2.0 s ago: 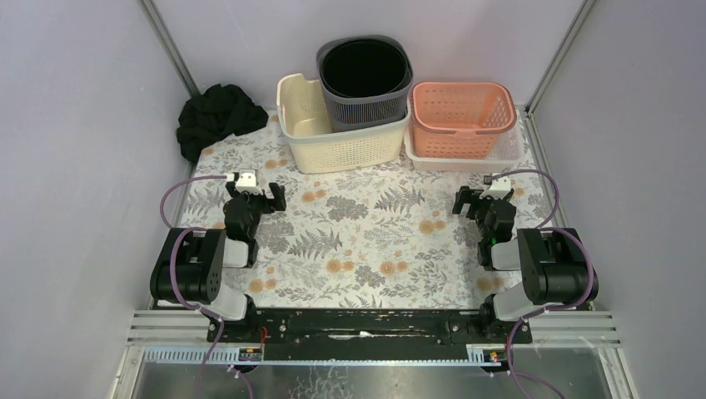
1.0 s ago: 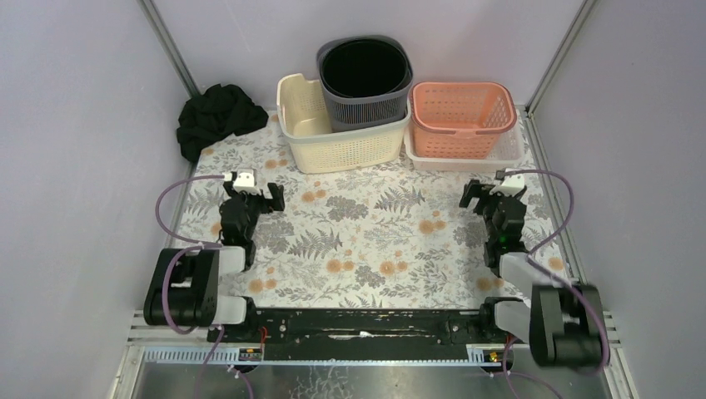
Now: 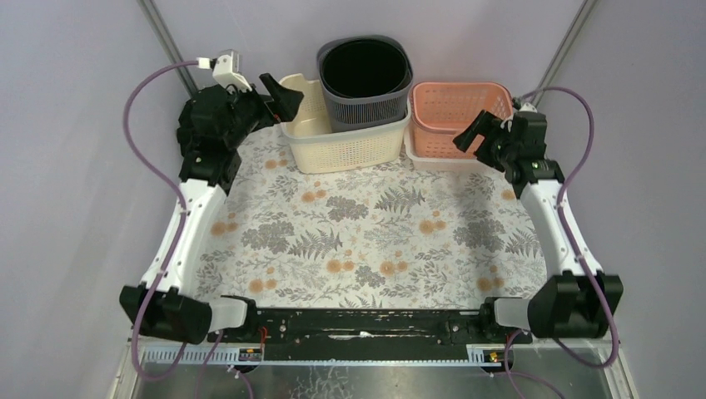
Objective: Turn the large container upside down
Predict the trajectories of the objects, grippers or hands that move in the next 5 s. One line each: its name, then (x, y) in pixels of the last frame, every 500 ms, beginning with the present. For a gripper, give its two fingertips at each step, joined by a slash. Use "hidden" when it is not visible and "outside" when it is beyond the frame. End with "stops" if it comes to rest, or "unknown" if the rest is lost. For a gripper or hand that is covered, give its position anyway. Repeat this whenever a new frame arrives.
pink perforated basket: (462, 119) (462, 119) (462, 119) (456, 103) (451, 92) (460, 70) (460, 113) (410, 213) (396, 227) (382, 231) (373, 224)
white perforated basket: (464, 139) (464, 139) (464, 139) (461, 131) (455, 124) stops
grey slotted bin: (365, 88) (365, 88) (365, 88) (355, 89) (344, 91) stops
black round bucket: (364, 72) (364, 72) (364, 72) (355, 74) (344, 76) stops
cream laundry basket: (342, 125) (342, 125) (342, 125) (334, 123) (324, 123) stops
robot's left gripper: (270, 95)/(299, 90) (276, 129)/(301, 119) (267, 137)/(294, 125) (275, 146)/(302, 137) (288, 182)/(317, 181) (285, 185)/(313, 183) (274, 163)/(305, 160) (268, 185)/(297, 183) (263, 214)/(290, 211) (262, 225)/(289, 221) (262, 224)/(290, 217)
robot's right gripper: (456, 139)/(482, 154) (460, 120)/(484, 137) (457, 125)/(478, 146) (471, 127)/(473, 130) (466, 118)/(469, 120) (480, 88)/(482, 90) (482, 134)/(484, 136) (439, 218)/(442, 220) (426, 235)/(429, 235) (412, 235)/(415, 235) (394, 215)/(427, 216)

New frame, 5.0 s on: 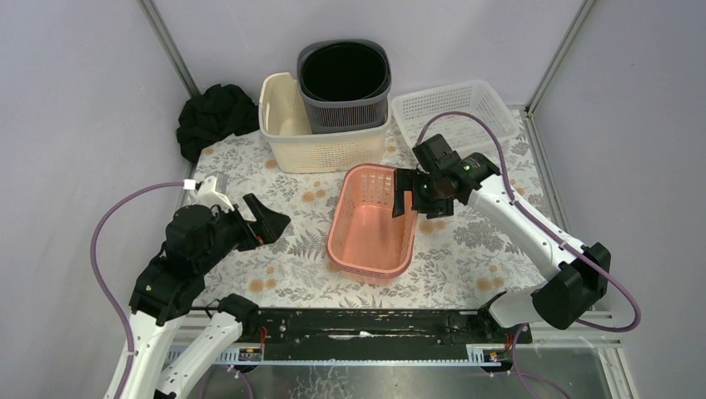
pink perforated basket: (373, 224) (373, 224) (373, 224) (377, 218) (382, 213) (382, 218) (368, 210) (351, 221) (317, 223) (289, 222) (261, 224)
robot's left gripper: (262, 224)/(290, 217) (254, 206)/(285, 198) (253, 205)/(284, 199) (254, 216)/(284, 211) (256, 222)/(286, 217) (255, 231)/(283, 226) (256, 230)/(285, 224) (256, 228)/(285, 223) (258, 233)/(285, 228) (232, 228)/(259, 222) (227, 227)/(254, 221)
robot's right gripper: (394, 215)/(427, 217) (359, 193)/(381, 197) (335, 202)/(362, 206) (312, 209)/(342, 208) (339, 210)/(347, 210) (347, 214)/(349, 214) (340, 203)/(342, 203) (336, 208)/(338, 208) (318, 203)/(319, 204) (307, 200)/(308, 201) (281, 204)/(281, 205)

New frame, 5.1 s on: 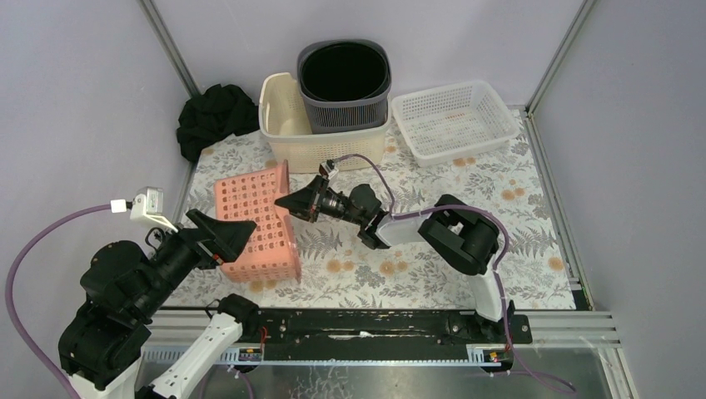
pink perforated basket: (257, 224) (262, 221) (285, 223) (300, 230) (299, 230) (278, 226) (231, 220) (226, 216) stops
robot's left gripper: (226, 227)/(253, 221) (228, 227)/(255, 221) (231, 229)/(259, 222) (234, 230)/(262, 222) (236, 231)/(264, 223) (237, 231)/(265, 223) (234, 230)/(261, 222) (230, 229)/(258, 222) (231, 225)/(260, 218) (254, 200)/(286, 193) (256, 199)/(288, 192)
robot's right gripper: (275, 201)/(275, 202) (282, 200)/(281, 201) (321, 213)/(321, 220) (335, 231)/(342, 245) (346, 233)/(357, 242) (306, 229)/(316, 235) (251, 229)/(260, 238) (264, 232)/(277, 243) (308, 197)/(331, 199) (392, 134)/(420, 134) (419, 141)/(441, 140)

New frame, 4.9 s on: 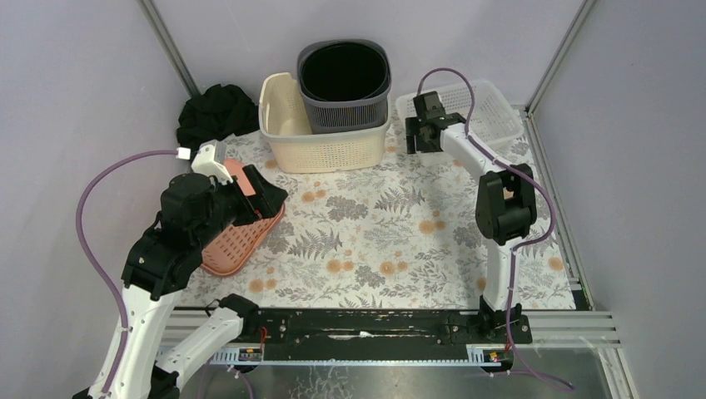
white perforated basket: (459, 120) (475, 122) (489, 146) (423, 176) (377, 190) (367, 195) (375, 204) (376, 220) (390, 216) (460, 192) (489, 178)
robot's left gripper: (255, 198)/(287, 191) (258, 201)/(290, 194) (257, 202)/(289, 195) (256, 203)/(288, 198) (254, 201)/(285, 195) (255, 201)/(286, 196) (272, 212)/(301, 205) (295, 223)/(321, 215) (325, 229)/(352, 223) (410, 194)/(438, 195) (424, 174)/(451, 179)
robot's right gripper: (415, 150)/(439, 148) (421, 146)/(432, 146) (434, 156)/(439, 156) (428, 178)/(431, 179) (407, 177)/(407, 179) (408, 193)/(407, 195) (424, 211)/(433, 221) (433, 244)/(450, 257) (433, 234)/(448, 241) (433, 243)/(449, 249) (445, 228)/(469, 241)

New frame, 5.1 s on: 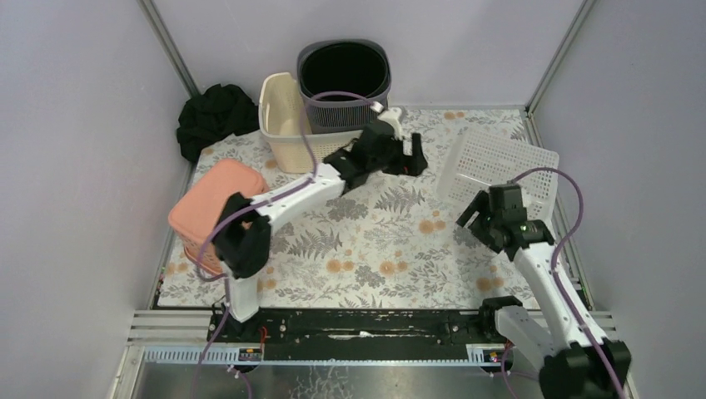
white perforated basket: (496, 174) (496, 172) (492, 134) stops
grey slotted bin: (344, 91) (344, 91) (344, 91) (343, 91) (342, 91) (338, 91) (337, 100) (344, 118) (332, 200) (349, 205) (355, 203)
black round bucket: (344, 76) (344, 76) (344, 76) (343, 76) (342, 75) (338, 78) (338, 88) (343, 105) (332, 186) (348, 195) (355, 191)
robot's left gripper: (401, 160)/(429, 163) (344, 142)/(374, 141) (287, 101)/(315, 89) (287, 94)/(315, 81) (293, 83)/(295, 82) (290, 82)/(292, 81) (269, 47)/(271, 46) (283, 86)/(284, 86) (282, 171)/(284, 170) (305, 172)/(307, 172) (293, 128)/(325, 128)
robot's right gripper: (460, 222)/(482, 239) (492, 197)/(507, 217) (490, 160)/(504, 179) (484, 139)/(500, 158) (435, 154)/(455, 167) (427, 159)/(448, 169) (435, 153)/(457, 163) (457, 141)/(481, 149) (454, 153)/(478, 159) (438, 154)/(459, 160) (424, 136)/(446, 139)

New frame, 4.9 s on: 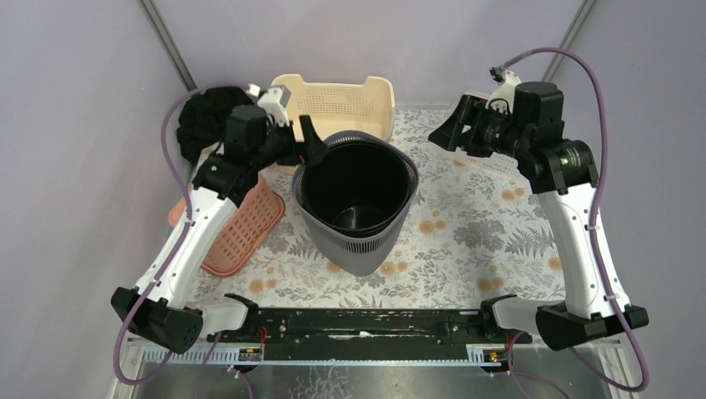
grey slotted bin: (355, 203) (355, 203) (355, 203) (355, 203) (355, 203) (355, 203) (355, 203) (355, 202) (353, 198) (355, 187) (366, 176)
black round bucket: (355, 191) (355, 191) (355, 191) (355, 191) (355, 191) (355, 191) (355, 190) (355, 189) (354, 180) (364, 143) (381, 106)
robot's left gripper: (299, 144)/(328, 145) (296, 137)/(329, 138) (306, 178)/(336, 180) (296, 181)/(327, 182) (294, 184)/(327, 185) (294, 183)/(328, 185) (299, 186)/(328, 188) (302, 189)/(315, 190) (302, 176)/(307, 176) (307, 140)/(311, 140) (318, 93)/(322, 93)
robot's right gripper: (430, 137)/(453, 141) (397, 159)/(419, 155) (404, 177)/(421, 172) (405, 177)/(419, 174) (403, 173)/(421, 168) (402, 173)/(413, 170) (401, 176)/(411, 174) (400, 176)/(408, 174) (402, 165)/(402, 164) (416, 138)/(417, 138) (450, 100)/(450, 100)

